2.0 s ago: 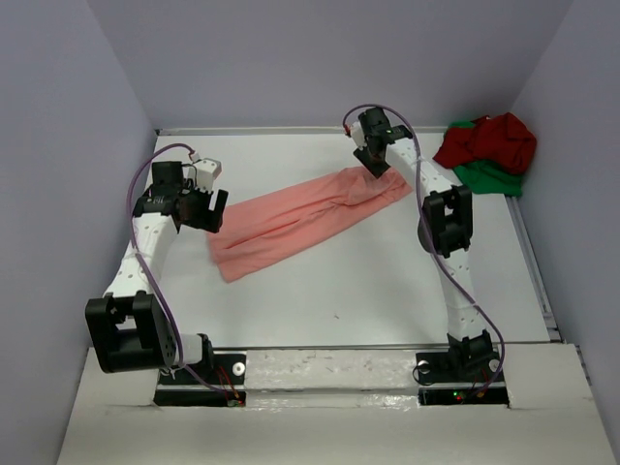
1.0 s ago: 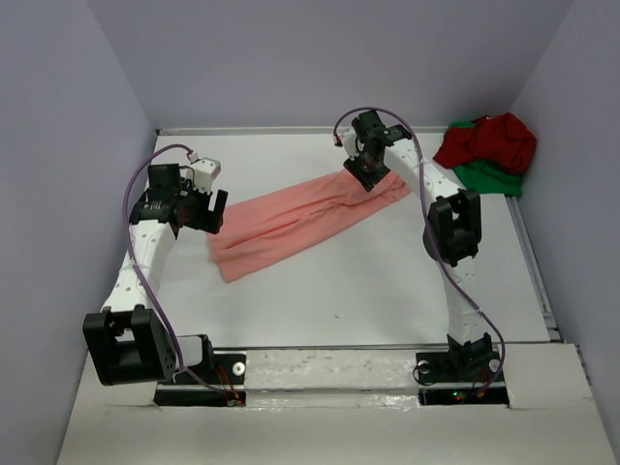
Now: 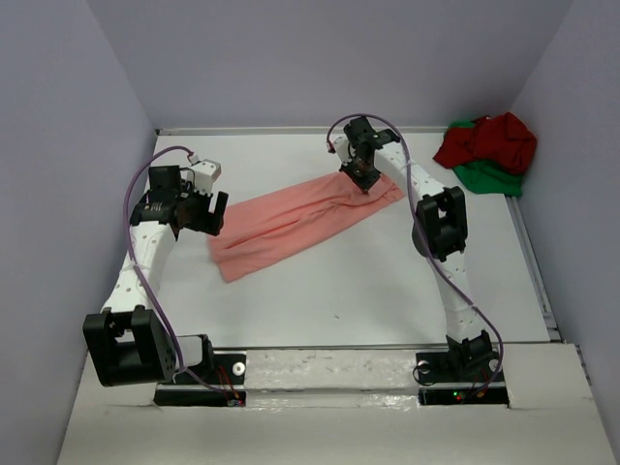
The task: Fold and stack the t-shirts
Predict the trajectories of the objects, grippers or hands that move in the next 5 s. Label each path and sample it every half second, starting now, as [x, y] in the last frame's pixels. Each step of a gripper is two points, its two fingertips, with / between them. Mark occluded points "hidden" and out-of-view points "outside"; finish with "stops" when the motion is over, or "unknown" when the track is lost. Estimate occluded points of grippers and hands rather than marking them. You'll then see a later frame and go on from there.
robot's right gripper: [365, 192]/[365, 192] [371, 195]/[371, 195] [372, 194]/[372, 194] [372, 207]/[372, 207] [365, 220]/[373, 211] [374, 189]/[384, 176] [373, 198]/[382, 186] [367, 183]/[376, 171] [361, 188]/[371, 177] [362, 200]/[370, 190] [366, 201]/[372, 192]

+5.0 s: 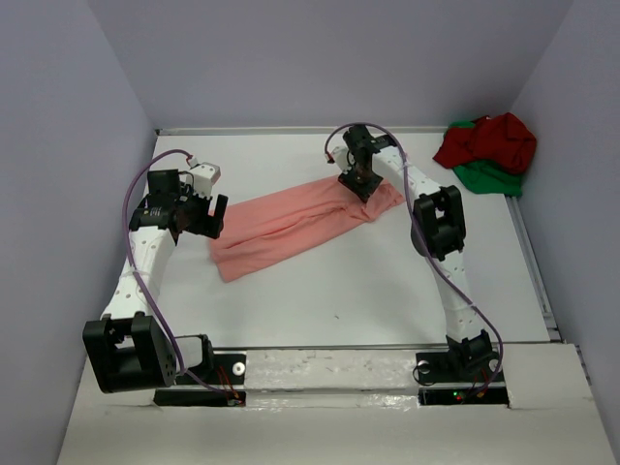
pink t-shirt: [306, 218] [306, 218] [308, 219] [312, 221] [315, 224] stops
robot's right gripper: [365, 201]/[372, 192] [377, 198]/[377, 198] [386, 194]/[386, 194] [395, 225]/[395, 225] [385, 244]/[399, 226] [380, 215]/[394, 198] [378, 228]/[388, 217] [373, 238]/[382, 228] [377, 236]/[381, 231] [387, 231]/[387, 231] [399, 239]/[399, 239]

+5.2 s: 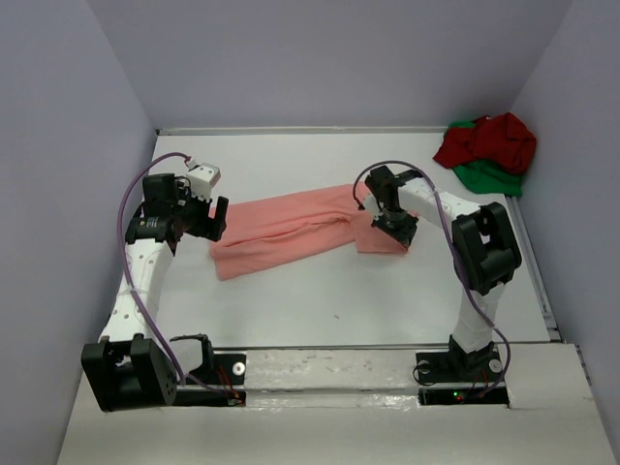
robot's left gripper: [198, 214]/[225, 225] [197, 214]/[225, 225] [197, 214]/[225, 225] [196, 215]/[224, 225] [196, 215]/[224, 225] [197, 214]/[225, 225] [196, 214]/[225, 226] [216, 222]/[240, 234] [245, 221]/[263, 235] [249, 233]/[264, 247] [238, 228]/[255, 245]
robot's right gripper: [407, 246]/[409, 245] [415, 247]/[428, 232] [385, 216]/[399, 202] [378, 242]/[390, 229] [388, 247]/[401, 234] [422, 248]/[436, 233] [412, 220]/[430, 202] [407, 236]/[419, 217] [414, 230]/[430, 212] [423, 226]/[440, 209] [421, 225]/[439, 208]

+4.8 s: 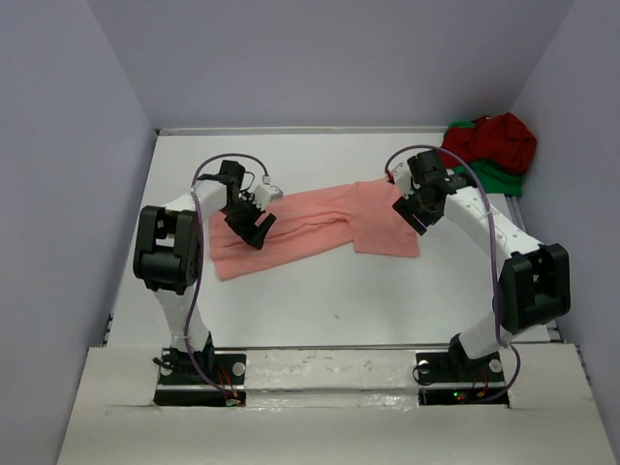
pink t-shirt: [319, 226] [309, 224] [301, 222] stops
robot's left gripper: [246, 232]/[261, 248] [227, 225]/[244, 244] [233, 173]/[253, 194] [234, 178]/[257, 197] [234, 179]/[258, 197] [235, 180]/[258, 197] [234, 183]/[258, 200] [241, 194]/[264, 211] [244, 216]/[265, 232] [253, 220]/[267, 231] [256, 223]/[265, 230]
robot's right gripper: [422, 228]/[439, 211] [420, 227]/[438, 211] [402, 193]/[415, 185] [402, 191]/[405, 189] [398, 193]/[406, 189] [395, 195]/[405, 189] [396, 196]/[396, 196] [398, 196]/[398, 196] [399, 193]/[399, 193] [399, 190]/[399, 190] [397, 173]/[397, 173]

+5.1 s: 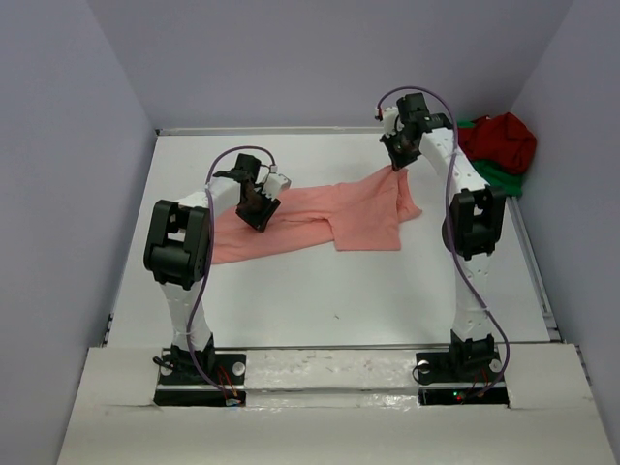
robot's left gripper: [256, 223]/[265, 230] [260, 225]/[269, 232] [262, 225]/[271, 233] [263, 226]/[272, 234] [263, 226]/[272, 234] [263, 207]/[275, 217] [258, 200]/[271, 211] stops
robot's right gripper: [396, 168]/[396, 168] [393, 172]/[393, 172] [398, 160]/[398, 160] [393, 166]/[393, 166] [382, 171]/[405, 162] [392, 135]/[397, 133] [350, 197]/[353, 194] [338, 206]/[350, 192] [340, 204]/[341, 202] [339, 205]/[344, 200] [341, 205]/[346, 198]

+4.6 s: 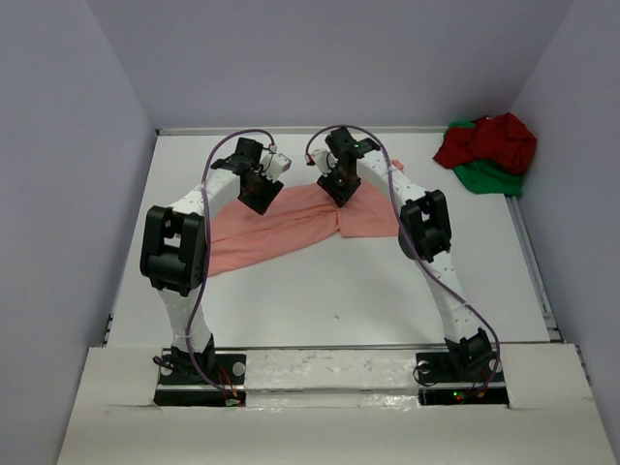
pink t-shirt: [310, 214] [310, 214] [310, 214] [310, 214] [310, 214] [309, 213] [315, 224] [323, 238] [349, 250] [359, 233] [359, 222]
robot's left gripper: [253, 201]/[267, 212] [253, 202]/[267, 212] [255, 203]/[269, 214] [257, 210]/[269, 220] [254, 215]/[265, 225] [255, 220]/[261, 225] [258, 234]/[261, 237] [289, 264]/[290, 266] [333, 283]/[333, 284] [338, 247]/[338, 247] [316, 201]/[329, 225]
robot's right gripper: [339, 206]/[345, 198] [341, 205]/[346, 198] [342, 206]/[351, 194] [367, 170]/[371, 167] [397, 197]/[397, 197] [394, 191]/[394, 191] [387, 180]/[387, 180] [391, 174]/[391, 174] [397, 173]/[397, 173] [401, 159]/[404, 157] [409, 160]/[424, 151]

